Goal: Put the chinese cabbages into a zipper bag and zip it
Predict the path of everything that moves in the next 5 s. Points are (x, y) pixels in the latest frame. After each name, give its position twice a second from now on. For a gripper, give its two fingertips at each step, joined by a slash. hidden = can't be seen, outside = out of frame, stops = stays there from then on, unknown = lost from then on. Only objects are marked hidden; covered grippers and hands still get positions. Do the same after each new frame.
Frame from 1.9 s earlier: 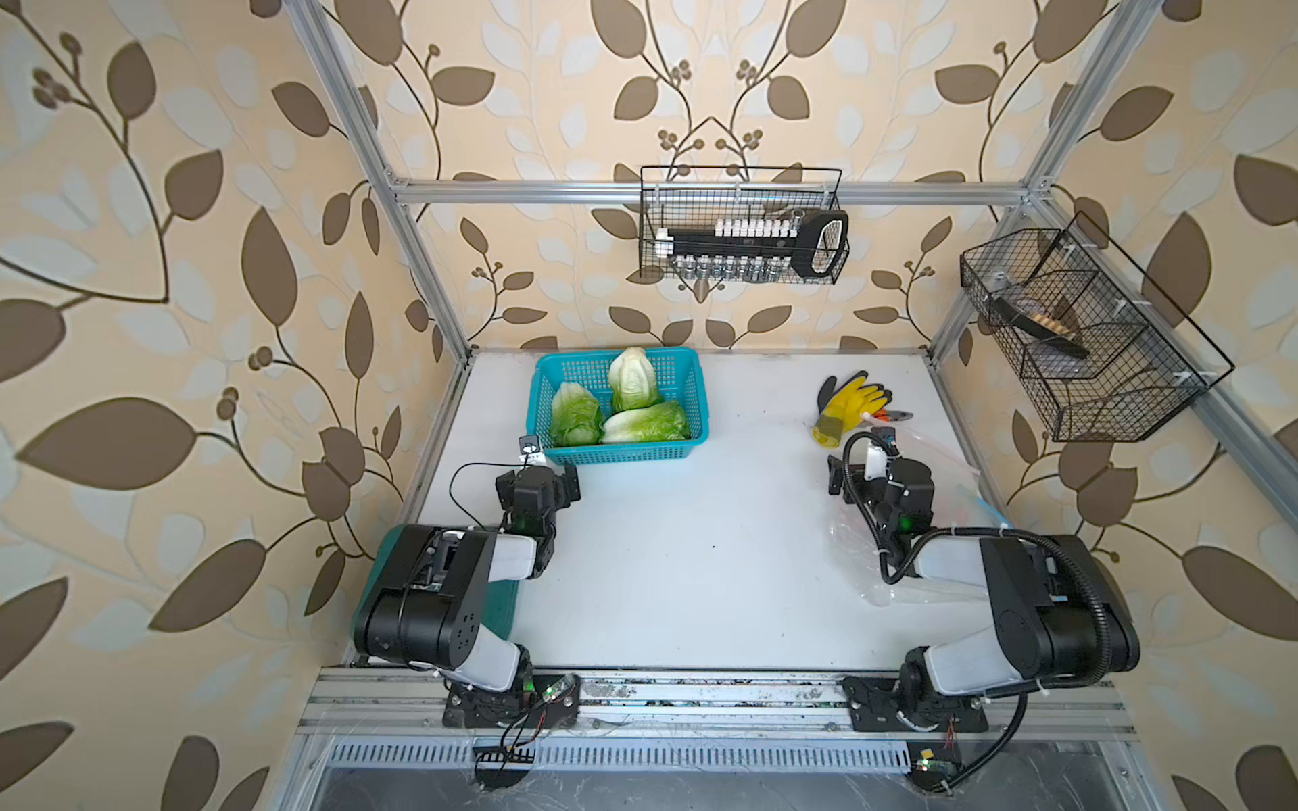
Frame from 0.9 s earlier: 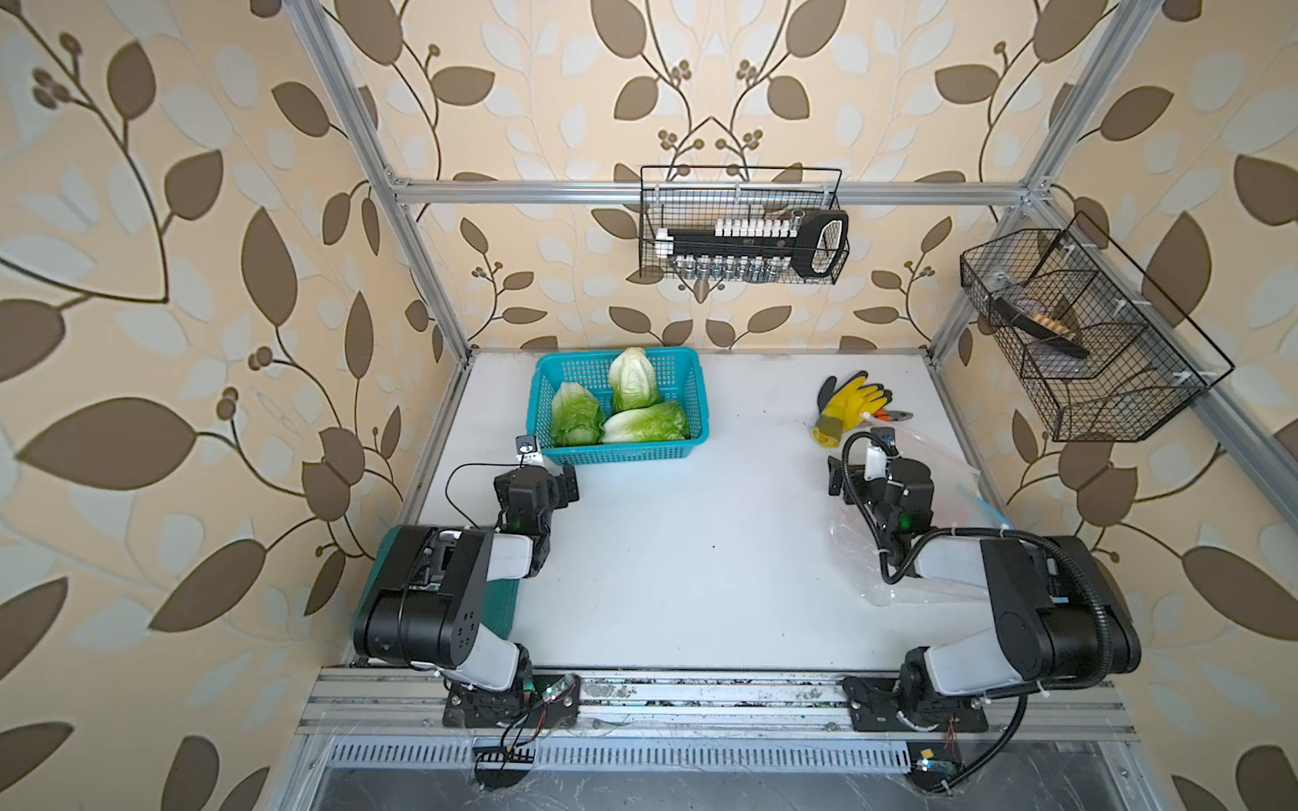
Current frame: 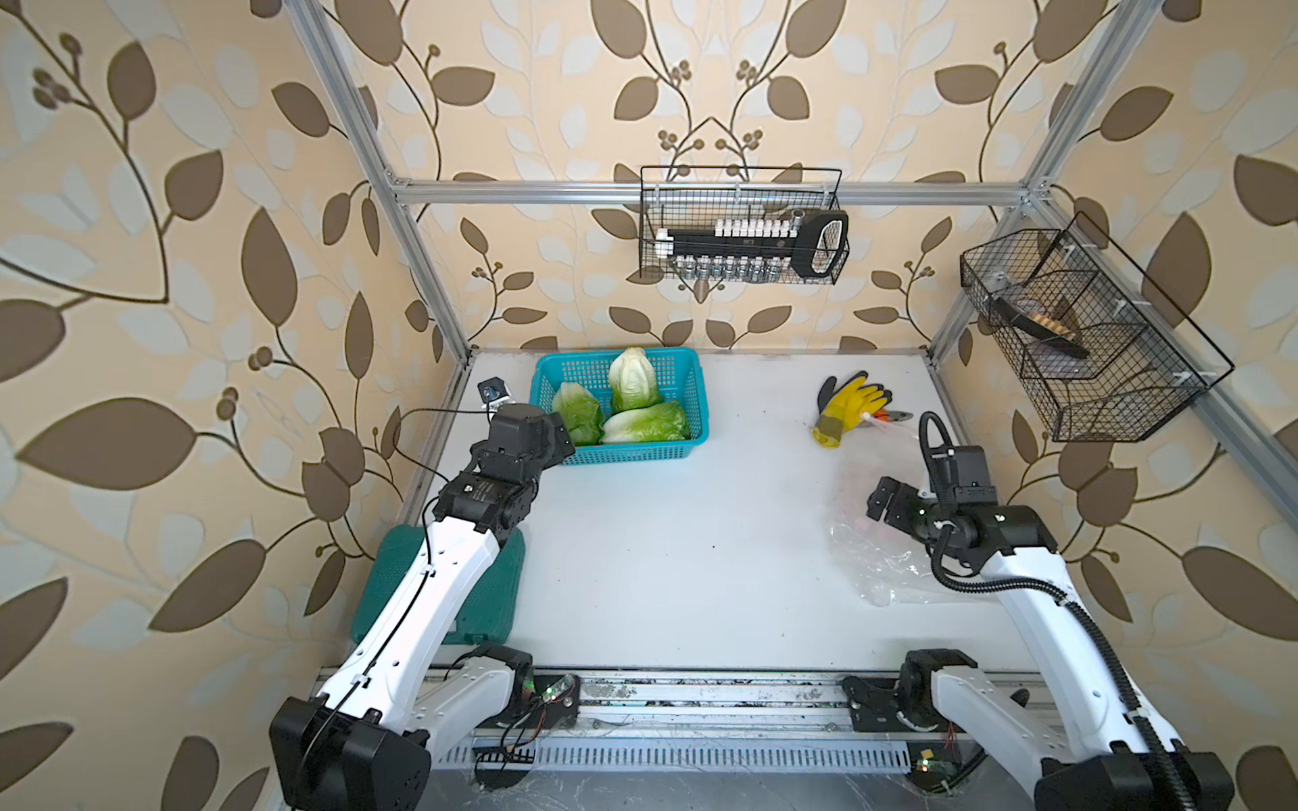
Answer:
clear zipper bag with pink dots: (902, 507) (902, 506) (891, 504) (852, 509) (815, 507) (815, 507) (782, 500) (719, 474) (655, 496) (627, 534) (617, 538)
robot's left gripper: (504, 443)/(556, 424) (587, 454)/(639, 454) (623, 465)/(667, 470) (629, 455)/(674, 460) (674, 485)/(717, 496) (681, 489)/(723, 501) (661, 490)/(704, 500) (596, 452)/(641, 445) (534, 460)/(583, 442) (603, 489)/(640, 458) (606, 462)/(638, 432)
robot's right gripper: (871, 501)/(923, 526) (864, 527)/(905, 553) (857, 498)/(858, 499) (730, 526)/(731, 526) (868, 493)/(912, 526) (871, 503)/(892, 528) (850, 480)/(851, 480) (727, 445)/(727, 444) (679, 474)/(679, 474) (677, 493)/(677, 493) (663, 511)/(663, 510)

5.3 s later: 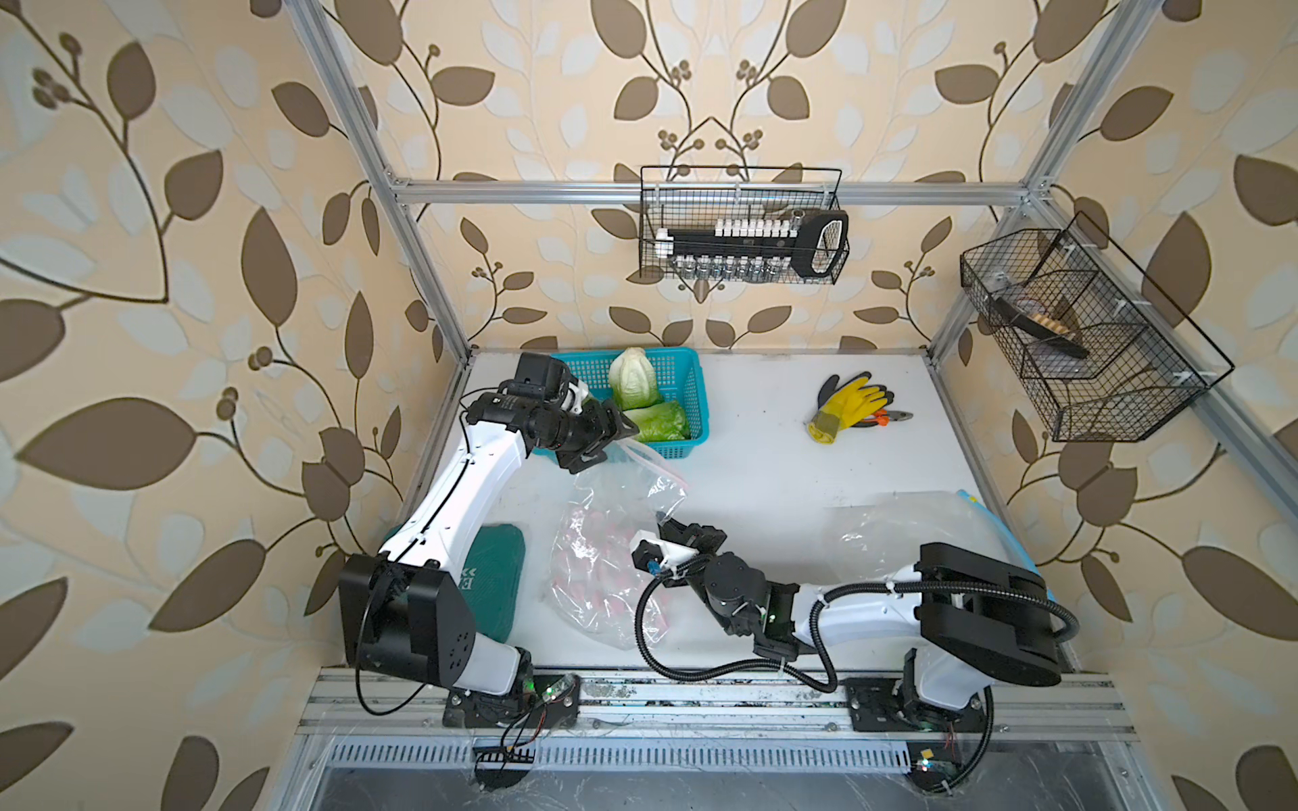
clear zipper bag with pink dots: (614, 541) (610, 543) (611, 543) (598, 516) (585, 483) (593, 486) (596, 478) (597, 476) (608, 497) stops
teal plastic basket: (619, 403) (619, 403) (619, 403) (619, 403) (631, 406) (670, 413) (708, 418) stops
long chinese cabbage: (647, 424) (647, 424) (647, 424) (647, 424) (659, 426) (697, 433) (732, 440) (729, 441) (735, 437) (728, 449) (715, 465)
leafy chinese cabbage: (576, 416) hidden hidden (576, 416) (589, 418) (627, 425) (661, 430) stops
pale chinese cabbage: (633, 381) (633, 381) (633, 381) (633, 381) (645, 384) (681, 391) (723, 396) stops
robot's left gripper: (607, 455)/(638, 431) (609, 465)/(636, 450) (624, 465)/(630, 462) (590, 448)/(592, 448) (601, 445)/(602, 446) (595, 454)/(596, 454) (590, 446)/(591, 446) (606, 442)/(608, 442) (658, 471)/(660, 471) stops
robot's right gripper: (659, 515)/(659, 514) (654, 515)/(655, 515) (648, 511)/(648, 510) (697, 497)/(732, 469) (703, 423)/(737, 426) (719, 421)/(737, 422) (785, 422)/(824, 423) (742, 433)/(776, 442) (736, 427)/(737, 428) (771, 410)/(773, 411) (729, 445)/(730, 446)

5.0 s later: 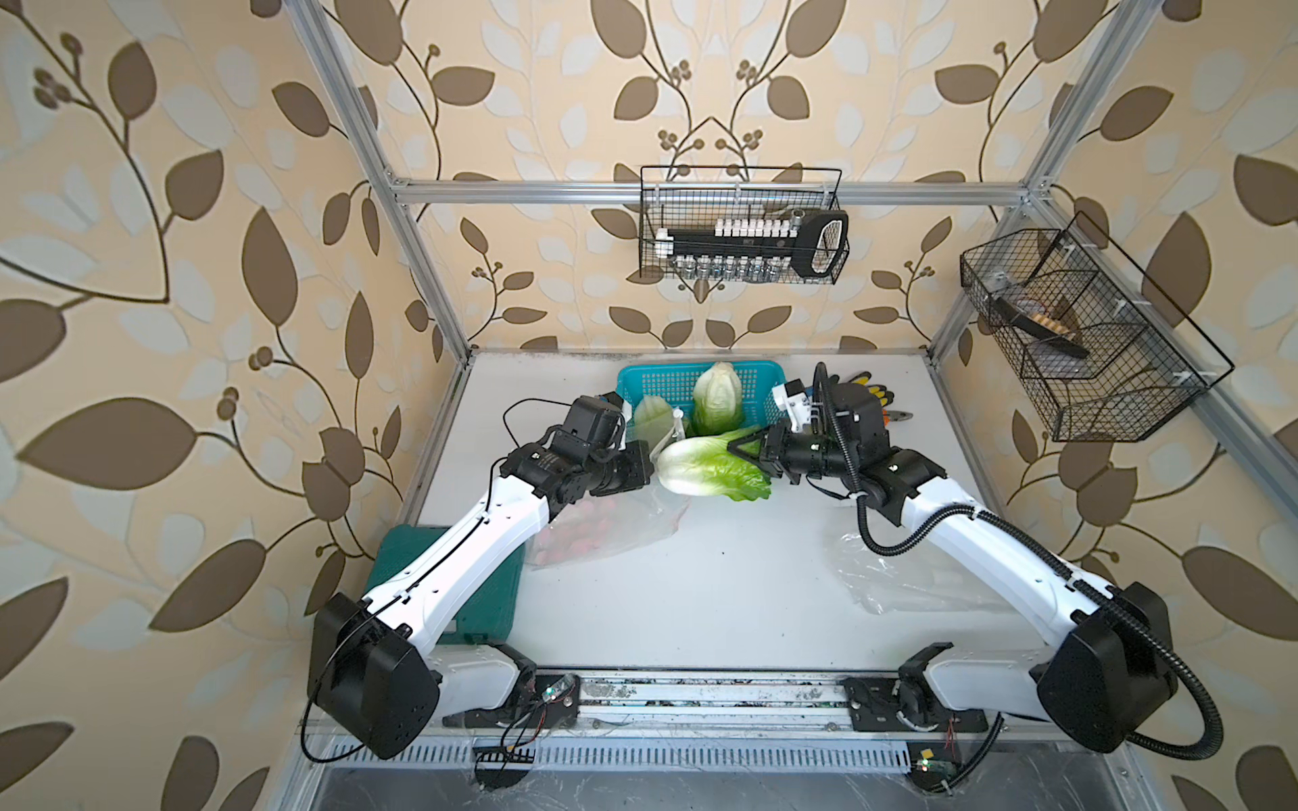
clear zipper bag with pink dots: (613, 507) (627, 500) (637, 517) (637, 526) (639, 534) (642, 539) (634, 531) (624, 502) (661, 483) (651, 495) (637, 491)
long chinese cabbage: (714, 466) (705, 482) (681, 487) (677, 484) (678, 492) (680, 505) (671, 497) (657, 465) (670, 457) (659, 455) (638, 477)
robot's left gripper: (651, 469)/(653, 469) (703, 467)/(704, 467) (708, 474)/(709, 474) (710, 476)/(711, 476) (709, 471)/(710, 471) (687, 463)/(688, 463) (686, 465)/(687, 465) (665, 428)/(666, 428) (638, 435)/(640, 435) stops
robot's right gripper: (729, 447)/(730, 448) (719, 461)/(720, 462) (698, 456)/(699, 457) (685, 451)/(685, 453) (681, 448)/(689, 466) (728, 453)/(748, 467) (714, 505)/(722, 507) (673, 447)/(674, 447) (675, 438)/(676, 438) (695, 437)/(697, 436) (676, 451)/(677, 451)

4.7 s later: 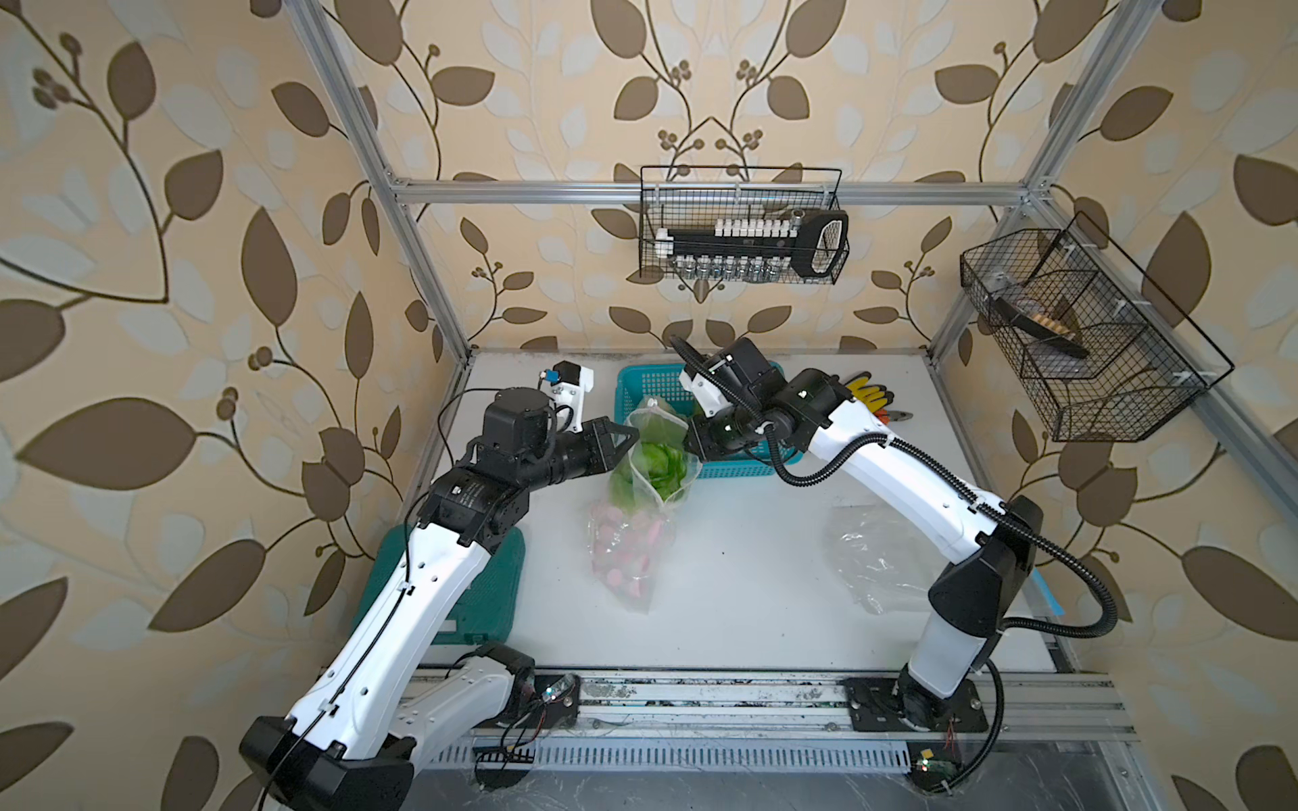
clear zipper bag with pink dots: (641, 499) (635, 487) (627, 515) (622, 511) (619, 511) (621, 515) (622, 520) (634, 526) (650, 522) stops
long chinese cabbage: (649, 472) (631, 481) (625, 507) (618, 505) (617, 505) (619, 507) (625, 512) (630, 518) (637, 517) stops
leafy chinese cabbage: (663, 430) (663, 430) (663, 430) (663, 430) (661, 428) (686, 398) (724, 480) (711, 531) (707, 507) (702, 498) (706, 493)
robot's left gripper: (636, 433)/(637, 433) (621, 415)/(622, 415) (639, 452)/(640, 452) (626, 454)/(628, 454) (629, 451)/(630, 451) (622, 457)/(623, 457) (656, 457)/(657, 457) (686, 475)/(687, 475) (702, 500)/(703, 500) (710, 502)/(712, 502) (687, 465)/(688, 464)
robot's right gripper: (686, 445)/(692, 443) (668, 439)/(669, 439) (688, 475)/(707, 474) (674, 421)/(711, 426) (651, 441)/(676, 442) (688, 409)/(692, 409) (756, 479)/(759, 479) (719, 542)/(723, 545) (711, 506)/(714, 510) (696, 501)/(702, 507) (694, 487)/(727, 500)

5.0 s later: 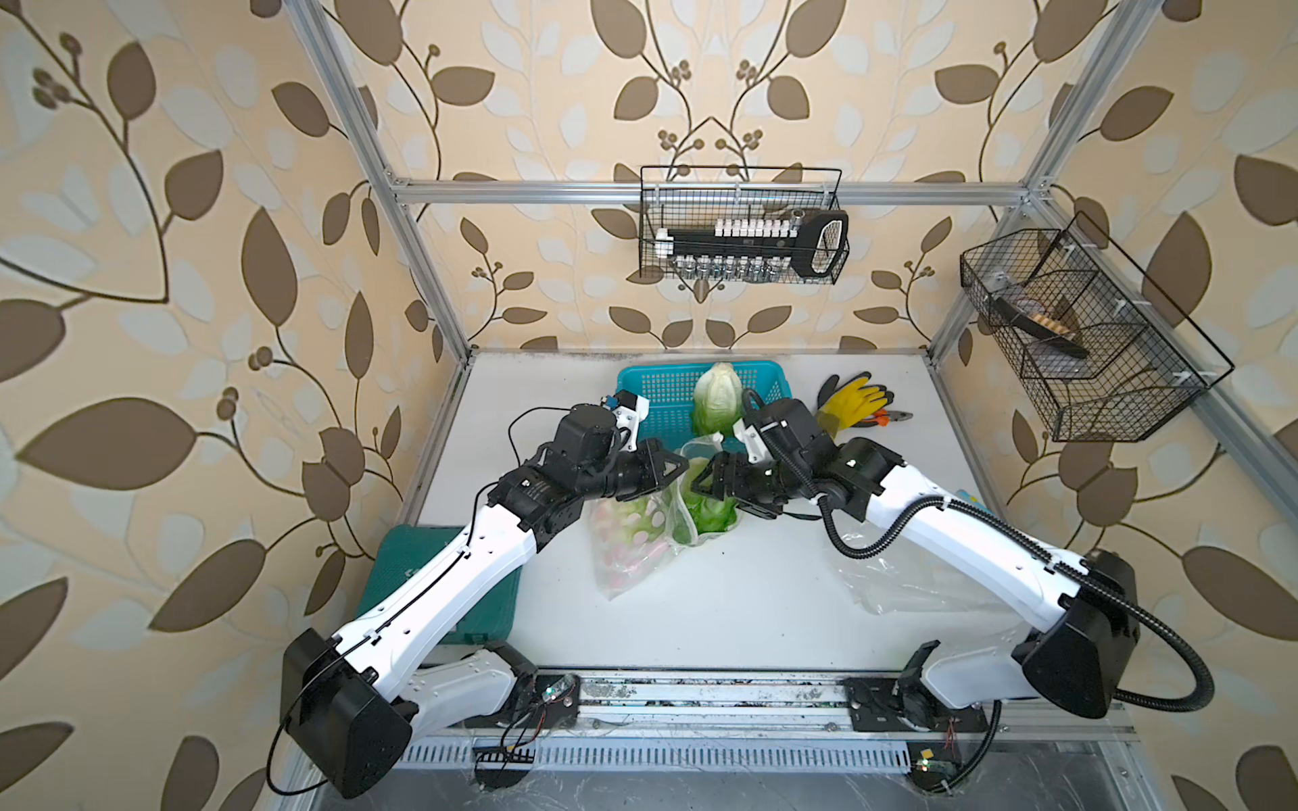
clear zipper bag with pink dots: (653, 517) (649, 521) (637, 525) (637, 525) (639, 513) stops
leafy chinese cabbage: (706, 493) (708, 505) (694, 511) (689, 511) (667, 525) (671, 516) (673, 511) (671, 513) (669, 514) (671, 508) (682, 493)
robot's right gripper: (694, 487)/(727, 500) (750, 509)/(771, 522) (737, 512)/(755, 524) (705, 501)/(718, 508) (674, 529)/(679, 530) (702, 491)/(723, 500) (758, 537)/(769, 547) (710, 535)/(721, 544) (690, 538)/(701, 546) (684, 527)/(693, 534) (691, 517)/(692, 517)

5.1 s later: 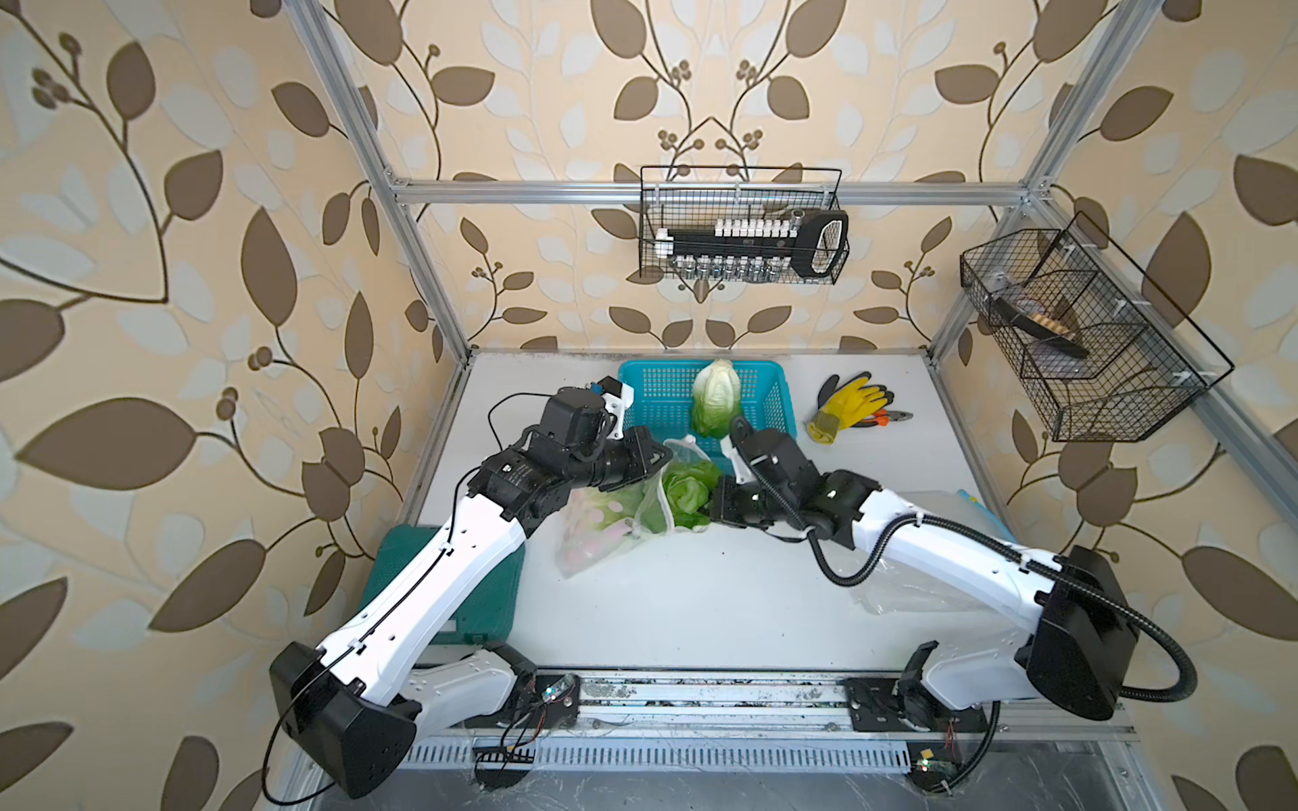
clear zipper bag with pink dots: (631, 509) (659, 508) (688, 507) (677, 516) (653, 525) (656, 522) stops
long chinese cabbage: (619, 505) (650, 505) (681, 505) (677, 516) (661, 525) stops
leafy chinese cabbage: (684, 491) (702, 490) (721, 489) (729, 508) (720, 525) (698, 536) (713, 514) stops
robot's left gripper: (671, 455)/(672, 455) (688, 466)/(689, 466) (694, 468)/(695, 467) (697, 472)/(698, 471) (713, 478)/(714, 477) (719, 493)/(720, 492) (720, 504)/(721, 504) (725, 493)/(726, 492) (698, 455)/(699, 454) stops
robot's right gripper: (699, 506)/(700, 507) (717, 495)/(722, 494) (743, 495)/(772, 485) (738, 468)/(767, 466) (709, 525)/(740, 534) (685, 534)/(704, 549) (718, 513)/(719, 514) (696, 500)/(703, 506) (704, 479)/(729, 491) (749, 523)/(764, 534) (739, 523)/(739, 524)

